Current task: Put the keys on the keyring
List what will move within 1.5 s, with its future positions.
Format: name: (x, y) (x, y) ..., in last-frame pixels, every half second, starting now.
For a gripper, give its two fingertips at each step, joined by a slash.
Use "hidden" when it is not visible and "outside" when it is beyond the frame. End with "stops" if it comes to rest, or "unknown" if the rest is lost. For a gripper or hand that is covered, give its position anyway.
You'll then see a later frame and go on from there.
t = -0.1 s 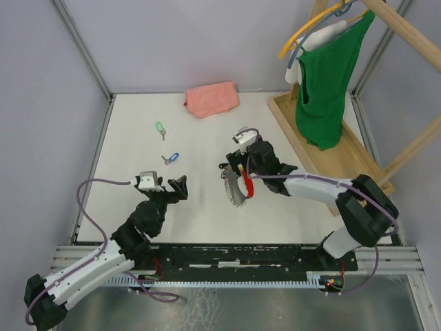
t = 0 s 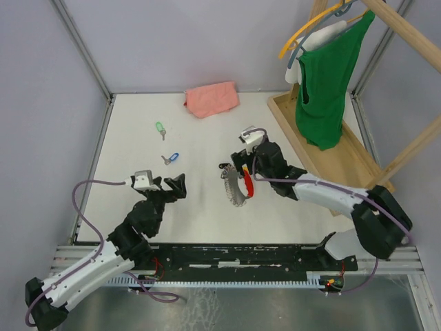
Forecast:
robot's left gripper: (161, 177)/(182, 174) (137, 173)/(153, 168) (125, 181)/(144, 178) (137, 185)/(157, 183)
robot's right gripper: (236, 163)/(255, 151) (272, 167)/(296, 159) (305, 177)/(331, 172) (311, 181)/(337, 178)

